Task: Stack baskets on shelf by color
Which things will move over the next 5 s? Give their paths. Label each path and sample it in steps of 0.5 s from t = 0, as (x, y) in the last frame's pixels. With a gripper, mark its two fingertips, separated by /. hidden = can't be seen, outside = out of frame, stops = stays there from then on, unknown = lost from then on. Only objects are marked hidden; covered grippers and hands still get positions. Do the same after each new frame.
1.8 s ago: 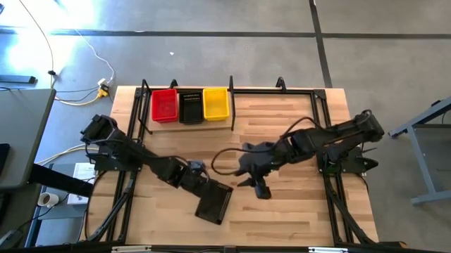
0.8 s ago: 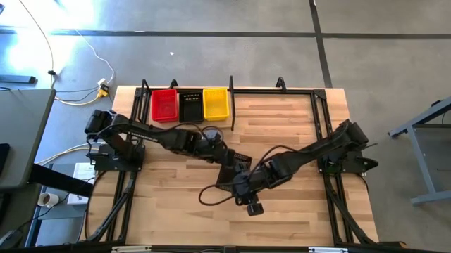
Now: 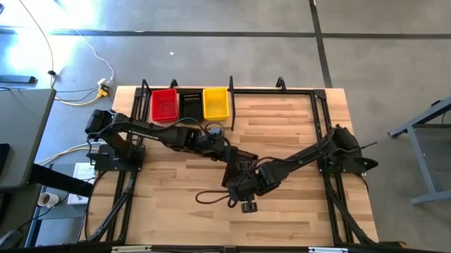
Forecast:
black plastic basket: (240, 169) (239, 168) (239, 167) (235, 167) (220, 166) (201, 144) (197, 117) (192, 90) (191, 90) (190, 98) (191, 103)
robot's left gripper: (232, 156)/(232, 156) (230, 155)/(232, 155) (228, 153)/(233, 155) (218, 145)/(223, 147) (201, 132)/(206, 135) (180, 111)/(185, 113) (173, 102)/(178, 105) (157, 103)/(163, 106) stops
robot's right gripper: (238, 193)/(237, 185) (239, 187)/(239, 187) (240, 183)/(240, 183) (242, 181)/(242, 181) (228, 182)/(228, 182) (209, 157)/(209, 157) (205, 117)/(205, 117) (198, 98)/(198, 98) (192, 114)/(192, 114) (197, 117)/(197, 117) (197, 116)/(197, 116)

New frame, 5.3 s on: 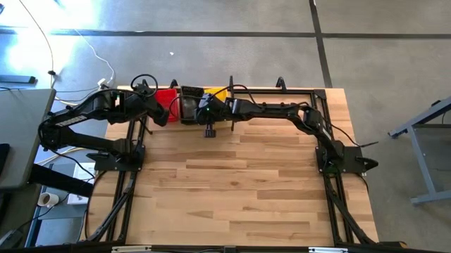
robot's left gripper: (155, 103)/(161, 106) (155, 103)/(161, 106) (155, 103)/(161, 106) (155, 103)/(161, 106) (155, 103)/(161, 106) (156, 105)/(162, 108) (170, 111)/(175, 115) (182, 114)/(187, 118) (188, 117)/(193, 121) (191, 118)/(196, 122) (186, 117)/(189, 120)
robot's right gripper: (198, 117)/(198, 117) (198, 116)/(198, 115) (197, 118)/(197, 114) (200, 131)/(200, 127) (197, 127)/(197, 124) (201, 117)/(202, 113) (216, 94)/(218, 90) (224, 79)/(226, 75) (226, 78)/(228, 74) stops

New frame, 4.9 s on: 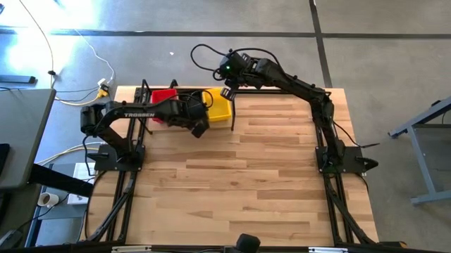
robot's left gripper: (189, 117)/(191, 120) (187, 118)/(188, 120) (188, 119)/(188, 122) (188, 119)/(188, 121) (189, 119)/(189, 122) (190, 120)/(190, 120) (188, 121)/(188, 122) (189, 123)/(189, 126) (188, 122)/(187, 127) (188, 118)/(188, 124) (194, 106)/(195, 112)
robot's right gripper: (228, 80)/(230, 76) (228, 80)/(230, 76) (228, 80)/(230, 76) (228, 80)/(230, 76) (228, 80)/(230, 76) (228, 80)/(230, 76) (228, 80)/(230, 76) (228, 80)/(230, 76) (228, 80)/(230, 76) (231, 75)/(234, 71) (244, 66)/(247, 63)

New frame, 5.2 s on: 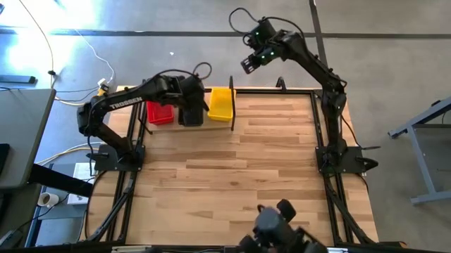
robot's left gripper: (192, 101)/(194, 107) (180, 88)/(184, 93) (171, 81)/(175, 85) (169, 79)/(173, 84) (169, 79)/(174, 84) (168, 86)/(173, 89) (166, 87)/(170, 90) (168, 92)/(168, 93) (166, 94)/(166, 94) (167, 97)/(167, 97) (170, 98)/(170, 98)
robot's right gripper: (249, 64)/(252, 62) (248, 80)/(250, 79) (241, 92)/(244, 91) (237, 93)/(239, 92) (232, 93)/(235, 92) (239, 90)/(242, 89) (246, 81)/(248, 80) stops

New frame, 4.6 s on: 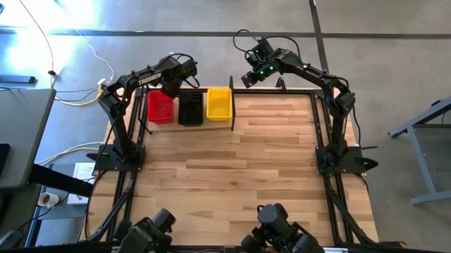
robot's left gripper: (168, 97)/(168, 97) (170, 98)/(170, 98) (173, 95)/(173, 95) (194, 109)/(194, 109) (191, 128)/(191, 128) (180, 148)/(180, 148) (179, 156)/(179, 156) (181, 151)/(181, 151) stops
robot's right gripper: (246, 81)/(249, 80) (246, 81)/(249, 80) (248, 82)/(251, 80) (250, 81)/(253, 79) (236, 103)/(237, 100) (226, 135)/(228, 131) (240, 132)/(241, 128) (272, 119)/(274, 115) (278, 131)/(280, 128) (278, 138)/(279, 134) (279, 138)/(280, 136)

